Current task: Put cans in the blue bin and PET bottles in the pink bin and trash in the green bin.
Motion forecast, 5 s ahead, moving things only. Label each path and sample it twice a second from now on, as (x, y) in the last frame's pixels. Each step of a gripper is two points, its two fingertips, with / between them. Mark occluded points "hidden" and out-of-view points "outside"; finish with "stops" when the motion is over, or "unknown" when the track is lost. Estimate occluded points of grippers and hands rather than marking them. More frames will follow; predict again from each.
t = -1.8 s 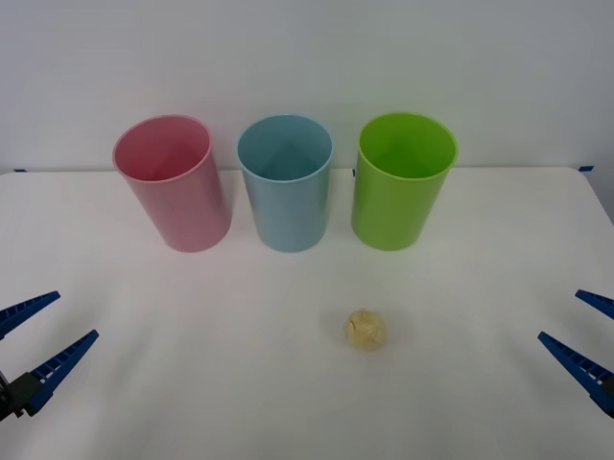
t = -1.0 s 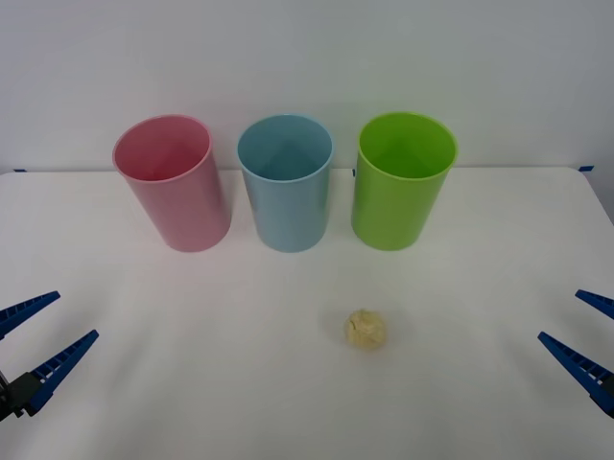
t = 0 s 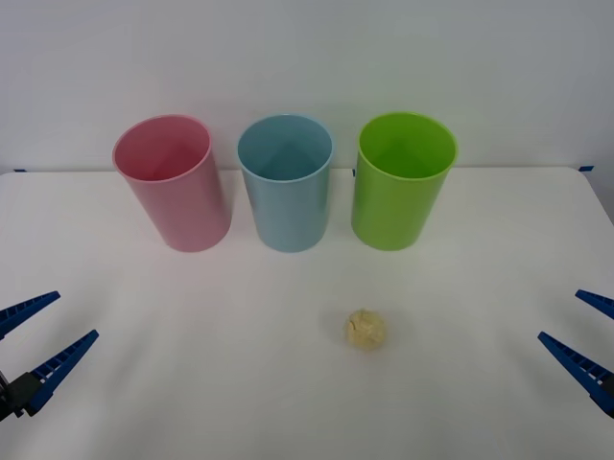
robot's right gripper: (547, 335)/(580, 296) (547, 335)/(580, 296) (544, 331)/(581, 288) (527, 339)/(565, 287) (484, 329)/(522, 268) (450, 324)/(481, 257) (430, 335)/(447, 265) (400, 347)/(413, 279) (374, 347)/(384, 283) (374, 353)/(382, 292) (364, 358)/(372, 299)

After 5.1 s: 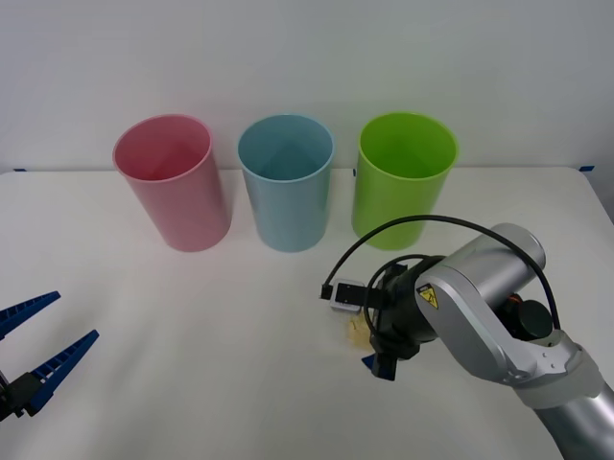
crumpled yellow paper ball: (366, 330) (366, 330) (366, 330) (365, 330) (365, 330) (365, 329) (364, 323) (381, 306) (417, 278) (454, 250) (477, 197)
robot's right gripper: (363, 358)/(372, 299) (353, 360)/(361, 303) (357, 356)/(365, 301) (359, 359)/(367, 302) (359, 356)/(365, 306) (361, 337)/(362, 328) (360, 334)/(361, 330) (370, 312)/(371, 308) (402, 298)/(404, 294) (441, 254)/(443, 250) (472, 199)/(475, 195)

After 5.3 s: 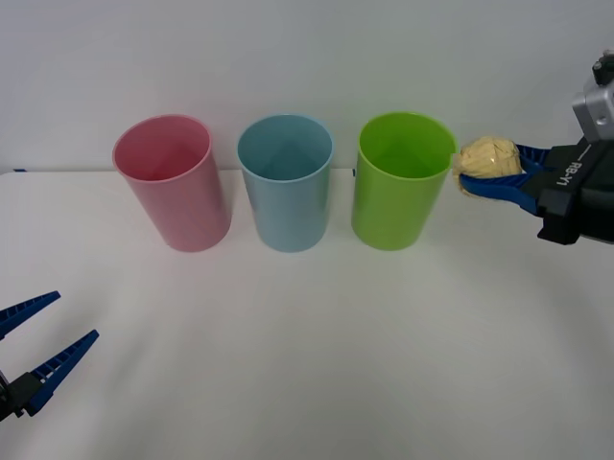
crumpled yellow paper ball: (487, 166) (439, 115) (411, 102) (411, 120) (411, 131) (411, 136) hidden hidden hidden hidden hidden
robot's right gripper: (469, 163)/(472, 160) (425, 113)/(428, 111) (400, 104)/(402, 102) (402, 123)/(405, 121) (405, 133)/(408, 131) (400, 141)/(411, 133) (380, 153)/(424, 118) (385, 125)/(432, 90) (428, 129)/(480, 86) (495, 230)/(546, 179) (469, 310)/(514, 260)

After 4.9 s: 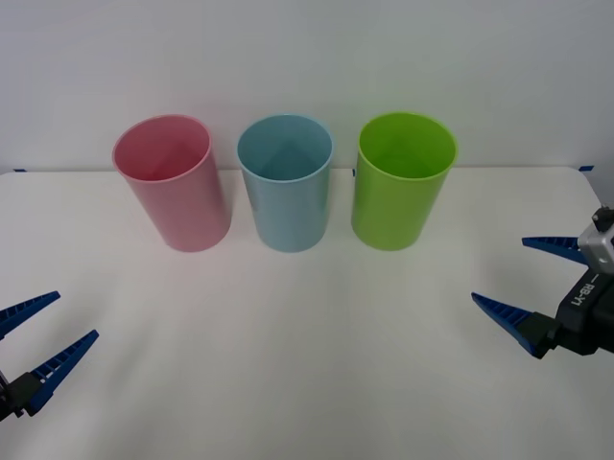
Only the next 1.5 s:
robot's right gripper: (480, 291)/(527, 240) (446, 346)/(481, 292) (433, 364)/(458, 302) (437, 374)/(457, 310)

